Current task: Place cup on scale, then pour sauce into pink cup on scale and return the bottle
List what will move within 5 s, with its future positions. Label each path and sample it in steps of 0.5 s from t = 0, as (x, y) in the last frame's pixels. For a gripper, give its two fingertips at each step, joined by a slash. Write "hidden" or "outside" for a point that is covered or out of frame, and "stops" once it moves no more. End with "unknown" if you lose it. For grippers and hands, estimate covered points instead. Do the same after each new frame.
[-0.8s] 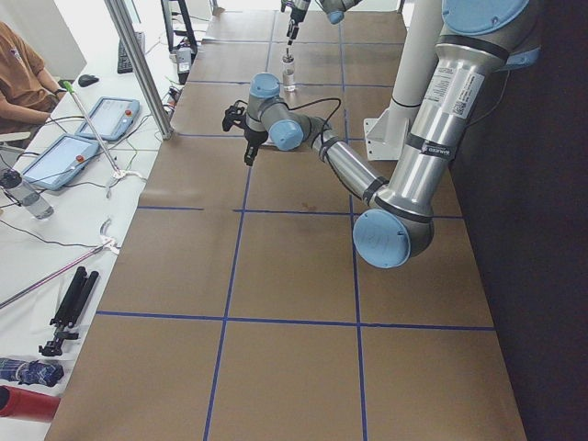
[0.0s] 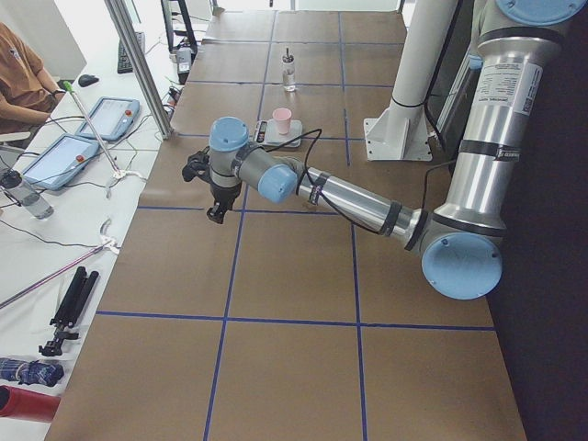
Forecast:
robot's left gripper: (222, 216)/(230, 205) (232, 237)/(242, 220) (237, 247)/(251, 221) (226, 275)/(236, 245) (225, 322)/(235, 290) (234, 332)/(241, 299) (234, 329)/(241, 295) (232, 324)/(239, 291) (230, 319)/(238, 287) stops
robot's right gripper: (273, 9)/(269, 2) outside outside outside (284, 1)/outside (286, 2)/outside (287, 9)/(287, 2) stops

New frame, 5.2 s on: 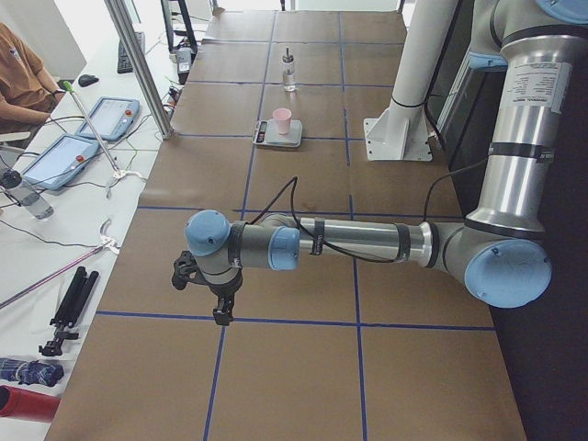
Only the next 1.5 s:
robot's left gripper: (229, 318)/(238, 286) (231, 319)/(239, 287) (240, 316)/(248, 283) (259, 307)/(266, 275)

